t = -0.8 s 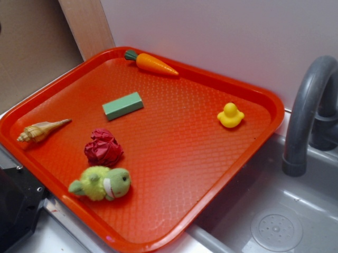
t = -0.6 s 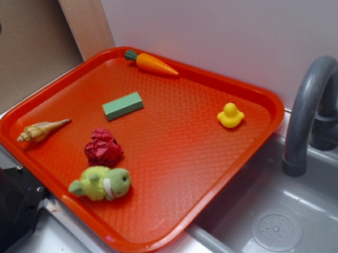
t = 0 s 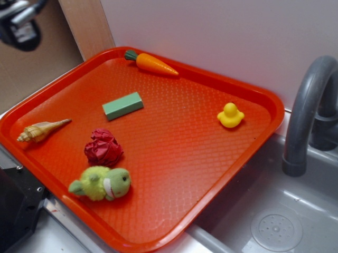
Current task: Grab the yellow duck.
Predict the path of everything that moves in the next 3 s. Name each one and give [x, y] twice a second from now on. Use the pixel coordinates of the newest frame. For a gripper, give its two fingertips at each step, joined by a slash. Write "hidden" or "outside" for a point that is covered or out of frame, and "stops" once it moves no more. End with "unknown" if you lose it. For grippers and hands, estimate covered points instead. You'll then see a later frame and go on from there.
yellow rubber duck: [230, 116] [230, 116] [230, 116] [230, 116] [230, 116] [233, 114] [227, 95]
robot's right gripper: [3, 36]/[26, 45] [59, 33]/[102, 31] [137, 36]/[189, 27] [182, 67]/[232, 61] [196, 92]/[241, 88] [217, 121]/[259, 118] [217, 112]/[249, 113]

